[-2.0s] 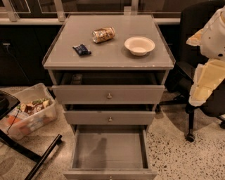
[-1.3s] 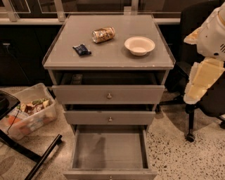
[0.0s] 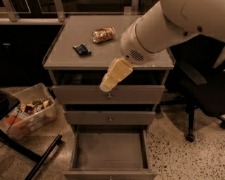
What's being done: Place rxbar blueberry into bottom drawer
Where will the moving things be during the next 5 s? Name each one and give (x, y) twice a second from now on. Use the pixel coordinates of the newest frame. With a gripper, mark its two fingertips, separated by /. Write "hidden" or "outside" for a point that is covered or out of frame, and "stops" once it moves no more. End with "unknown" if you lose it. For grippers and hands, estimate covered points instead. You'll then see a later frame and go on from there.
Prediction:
robot gripper with yellow fingers: (104, 89)/(122, 40) (104, 85)/(123, 39) (103, 75)/(123, 35) (95, 66)/(113, 35) (85, 65)/(103, 38) (82, 64)/(99, 39) (78, 63)/(95, 39) (75, 60)/(92, 38) (69, 56)/(88, 38) (66, 55)/(86, 38) (66, 55)/(86, 38)

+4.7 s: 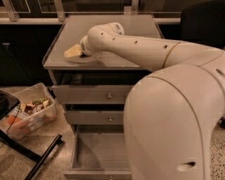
dark blue rxbar blueberry: (82, 50) (82, 50) (82, 50) (82, 50) (84, 49) (86, 49) (89, 50) (91, 50) (90, 51) (89, 54) (87, 56)
robot gripper with yellow fingers: (65, 55)/(86, 38) (66, 54)/(86, 39) (66, 54)/(87, 39) (68, 52)/(87, 41) (73, 48)/(84, 43) (78, 47)/(83, 44) (82, 48)/(86, 45) (86, 49)/(90, 45) (86, 51)/(89, 47) (84, 54)/(87, 49) (82, 57)/(85, 52)

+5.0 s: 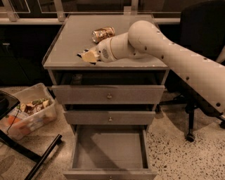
dark blue rxbar blueberry: (87, 56) (85, 66) (84, 76) (91, 104) (102, 121) (102, 118) (102, 120) (102, 127) (103, 142) (99, 139) (96, 142)
robot gripper with yellow fingers: (82, 57)/(85, 52) (81, 68)/(84, 63) (81, 80)/(84, 73) (89, 108)/(91, 101) (100, 125)/(102, 118) (99, 122)/(101, 116) (99, 124)/(101, 117) (99, 131)/(102, 125) (100, 147)/(103, 140) (96, 143)/(99, 137) (93, 145)/(97, 139)

